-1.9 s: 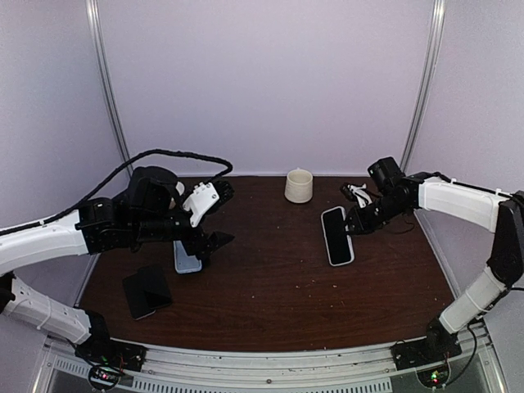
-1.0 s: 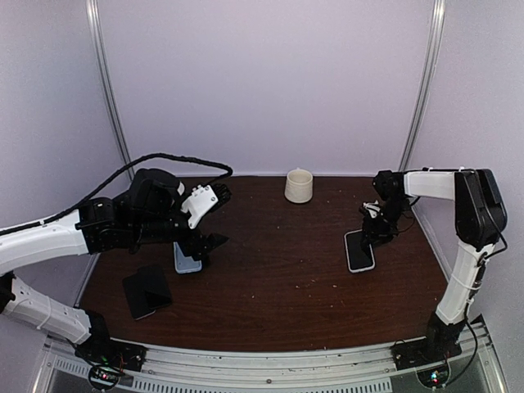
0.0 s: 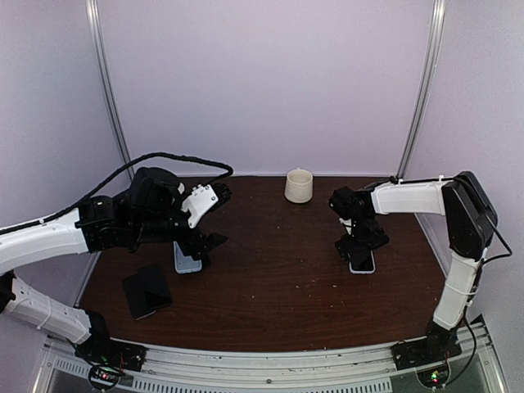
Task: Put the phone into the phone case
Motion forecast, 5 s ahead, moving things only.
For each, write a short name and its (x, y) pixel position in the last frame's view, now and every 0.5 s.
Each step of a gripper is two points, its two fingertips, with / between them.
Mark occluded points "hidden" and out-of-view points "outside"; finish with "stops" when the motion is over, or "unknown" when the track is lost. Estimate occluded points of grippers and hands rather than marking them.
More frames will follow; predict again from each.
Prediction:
light blue phone case: (187, 252) (187, 252) (187, 252) (187, 253) (182, 226) (202, 194) (207, 192) (277, 233) (306, 281) stops
black phone: (155, 287) (155, 287) (155, 287) (155, 287) (155, 287) (155, 287) (155, 287) (155, 287) (155, 287) (157, 286) (175, 283)
robot's left gripper: (208, 211)/(225, 238) (206, 208)/(227, 237) (166, 245)/(179, 244) (177, 259)/(177, 259) (170, 231)/(170, 231) (189, 195)/(189, 195) (190, 195)/(193, 196) (152, 225)/(182, 226) (135, 267)/(165, 261) (139, 288)/(169, 281) (162, 293)/(186, 285)
robot's right gripper: (348, 260)/(375, 247) (350, 260)/(377, 246) (336, 245)/(365, 231) (339, 253)/(366, 238) (326, 243)/(354, 227) (213, 203)/(236, 193) (217, 202)/(217, 201) (289, 243)/(290, 243) (316, 278)/(329, 278) (315, 263)/(333, 258) (310, 264)/(329, 256)

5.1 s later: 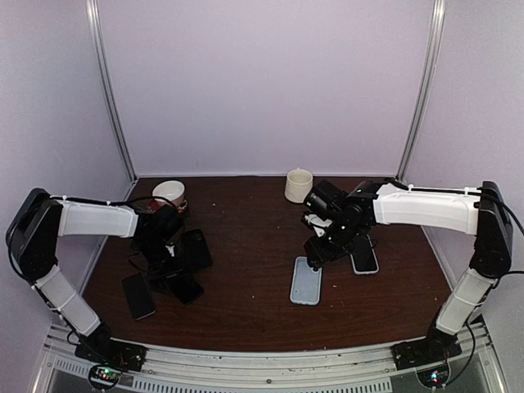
black phone: (180, 282) (190, 279) (190, 279) (206, 287) (237, 302) (237, 302) (237, 302) (238, 302) (240, 299) (251, 279) (287, 266)
robot's left gripper: (171, 294)/(194, 286) (166, 280)/(189, 273) (164, 266)/(182, 260) (185, 275)/(199, 272) (216, 283)/(229, 281) (163, 227)/(191, 224) (158, 228)/(186, 228) stops
robot's right gripper: (309, 264)/(328, 256) (308, 267)/(327, 258) (308, 268)/(327, 257) (308, 267)/(327, 255) (294, 269)/(312, 256) (223, 296)/(244, 269) (227, 310)/(247, 284) (226, 315)/(245, 291) (230, 311)/(245, 293) (240, 279)/(260, 263) (282, 268)/(307, 265)

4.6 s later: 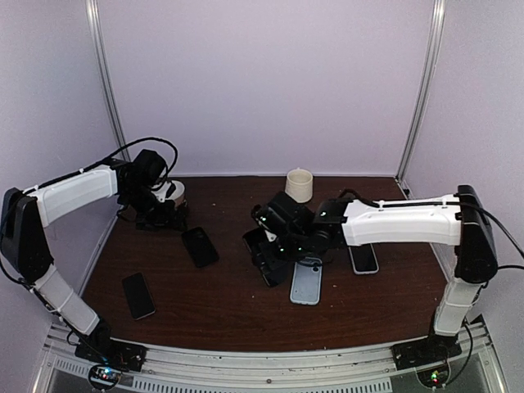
light blue phone case: (306, 281) (306, 281) (313, 281) (318, 282) (318, 282) (319, 282) (321, 282) stops
black phone: (265, 257) (295, 269) (321, 268) (323, 267) (317, 273) (319, 277) (321, 280) stops
robot's right gripper: (255, 261)/(278, 250) (283, 269)/(307, 267) (309, 268)/(333, 267) (309, 268)/(333, 261) (303, 274)/(327, 268) (306, 278)/(331, 272) (307, 280)/(331, 275) (308, 280)/(333, 276) (309, 284)/(343, 277) (314, 262)/(347, 257) (315, 281)/(328, 277)

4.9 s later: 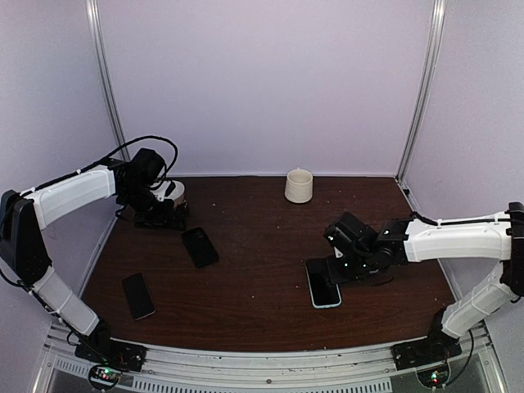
light blue phone case: (323, 283) (323, 283) (323, 283) (323, 283) (323, 283) (323, 283) (323, 283) (316, 273) (293, 242) (275, 220) (269, 216)
black phone: (323, 282) (323, 282) (323, 282) (323, 282) (323, 282) (323, 282) (323, 282) (316, 272) (293, 241) (275, 220) (269, 216)
robot's left gripper: (157, 227)/(185, 228) (157, 227)/(185, 228) (157, 227)/(185, 228) (157, 227)/(185, 228) (156, 226)/(184, 228) (156, 226)/(184, 228) (156, 226)/(184, 228) (156, 226)/(184, 228) (191, 197)/(216, 211) (233, 197)/(245, 202) (247, 203)/(253, 205)
robot's right gripper: (322, 277)/(338, 274) (309, 295)/(316, 292) (314, 296)/(314, 296) (310, 295)/(328, 288) (309, 273)/(342, 264) (306, 285)/(338, 280) (308, 285)/(333, 281) (304, 284)/(329, 277) (282, 243)/(307, 232) (257, 225)/(282, 207) (254, 225)/(279, 205)

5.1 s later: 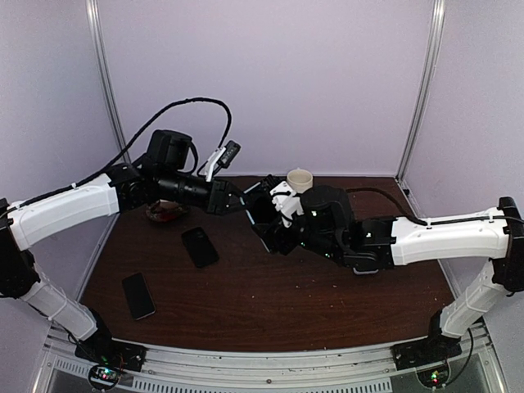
light blue phone case: (269, 216) (269, 216) (253, 272) (256, 278) (256, 278) (258, 278) (262, 276) (266, 274) (264, 265) (264, 262) (261, 261)
black phone: (269, 216) (269, 216) (253, 272) (256, 278) (256, 279) (258, 279) (262, 278) (266, 275) (264, 267) (264, 263) (261, 262)
robot's left gripper: (248, 203)/(253, 204) (250, 205)/(253, 206) (244, 256)/(246, 260) (246, 265)/(248, 270) (246, 265)/(248, 271) (246, 264)/(248, 272) (241, 263)/(243, 274) (246, 260)/(248, 274) (248, 253)/(249, 269) (255, 258)/(256, 262) (252, 256)/(252, 260)
robot's right gripper: (253, 225)/(278, 206) (254, 227)/(279, 206) (263, 271)/(282, 240) (266, 270)/(271, 246) (264, 270)/(265, 259) (265, 269)/(265, 264) (270, 267)/(270, 264) (273, 262)/(273, 259) (272, 252)/(271, 248) (273, 254)/(272, 241) (273, 254)/(273, 244)

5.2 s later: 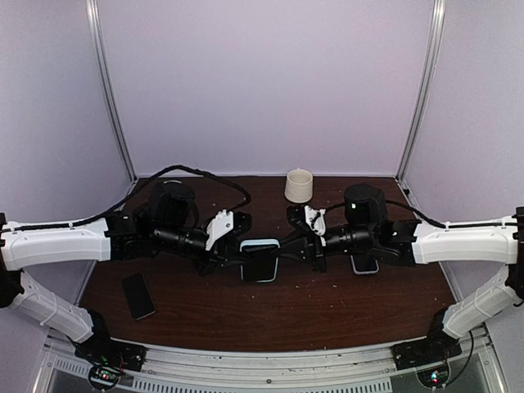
light blue phone case: (260, 260) (261, 252) (265, 240) (268, 227) (282, 214) (314, 247) (327, 260) (330, 263) stops
black phone: (260, 262) (261, 254) (265, 241) (268, 229) (282, 215) (314, 247) (327, 259) (330, 262) stops
robot's left gripper: (251, 256)/(251, 260) (250, 250)/(251, 254) (250, 239)/(252, 261) (251, 250)/(252, 252) (244, 233)/(248, 256) (228, 215)/(240, 235) (225, 216)/(238, 236) (222, 216)/(235, 236) (198, 220)/(213, 229) (162, 252)/(182, 252) (179, 245)/(194, 245)
robot's right gripper: (272, 253)/(272, 249) (267, 256)/(268, 246) (272, 249)/(272, 246) (276, 230)/(276, 227) (283, 225)/(284, 222) (320, 246)/(321, 246) (331, 255)/(335, 256) (338, 258)/(345, 259) (345, 251)/(354, 250) (344, 244)/(354, 241) (344, 246)/(354, 243)

